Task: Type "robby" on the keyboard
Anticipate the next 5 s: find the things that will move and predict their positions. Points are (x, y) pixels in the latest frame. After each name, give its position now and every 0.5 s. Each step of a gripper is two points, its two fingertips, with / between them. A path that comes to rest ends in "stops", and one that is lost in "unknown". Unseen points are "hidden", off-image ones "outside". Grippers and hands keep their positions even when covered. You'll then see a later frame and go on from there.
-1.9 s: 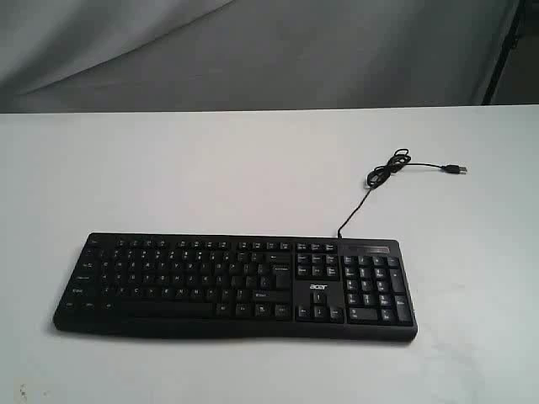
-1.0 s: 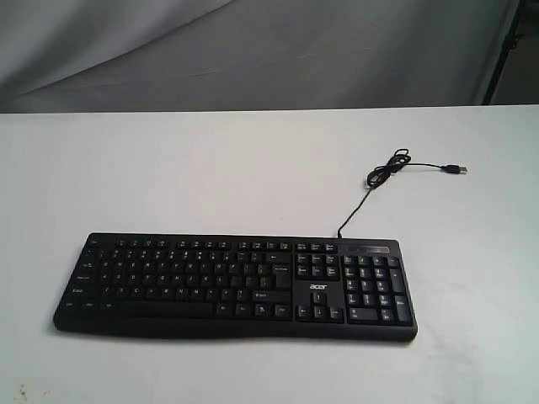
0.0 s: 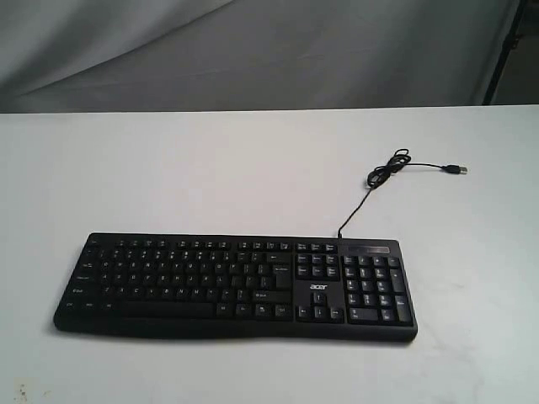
robot's right gripper: outside (462, 33)/(462, 33) outside outside (211, 126)/(211, 126) (172, 207)/(172, 207) (147, 213)/(147, 213) (134, 234)/(134, 234) (137, 248)/(137, 248) (136, 260)/(136, 260) (135, 257)/(135, 257)

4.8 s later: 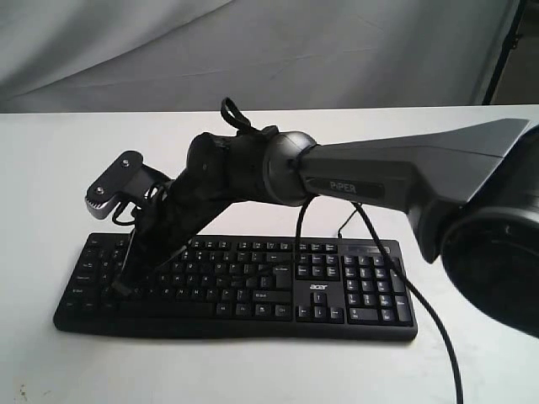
robot's right gripper: (135, 257)/(135, 257) (135, 257)/(135, 257) (135, 254)/(135, 254) (140, 262)/(140, 262) (142, 265)/(142, 265) (138, 246)/(138, 246) (177, 247)/(177, 247) (207, 248)/(207, 248) (209, 257)/(209, 257) stops

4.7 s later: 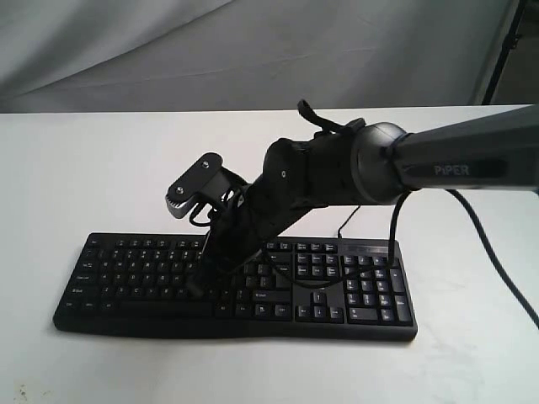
robot's right gripper: (211, 259)/(211, 259) (212, 261)/(212, 261) (214, 261)/(214, 261) (214, 262)/(214, 262) (215, 265)/(215, 265) (215, 262)/(215, 262) (190, 266)/(190, 266) (171, 274)/(171, 274) (160, 287)/(160, 287) (153, 290)/(153, 290) (154, 288)/(154, 288)

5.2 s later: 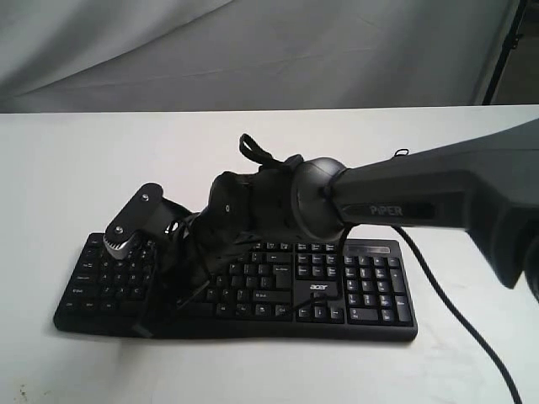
robot's right gripper: (157, 289)/(157, 289) (158, 287)/(158, 287) (158, 287)/(158, 287) (159, 287)/(159, 287) (160, 288)/(160, 288) (158, 282)/(158, 282) (173, 265)/(173, 265) (180, 257)/(180, 257) (175, 255)/(175, 255) (176, 260)/(176, 260) (173, 261)/(173, 261)

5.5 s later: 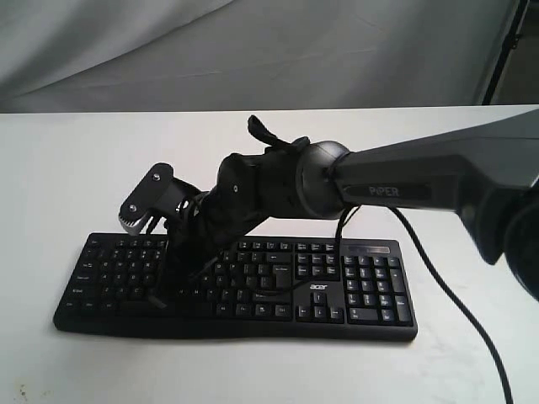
robot's right gripper: (171, 263)/(171, 263) (172, 265)/(172, 265) (164, 246)/(164, 246) (191, 197)/(191, 197) (272, 153)/(272, 153) (467, 42)/(467, 42) outside outside outside outside outside

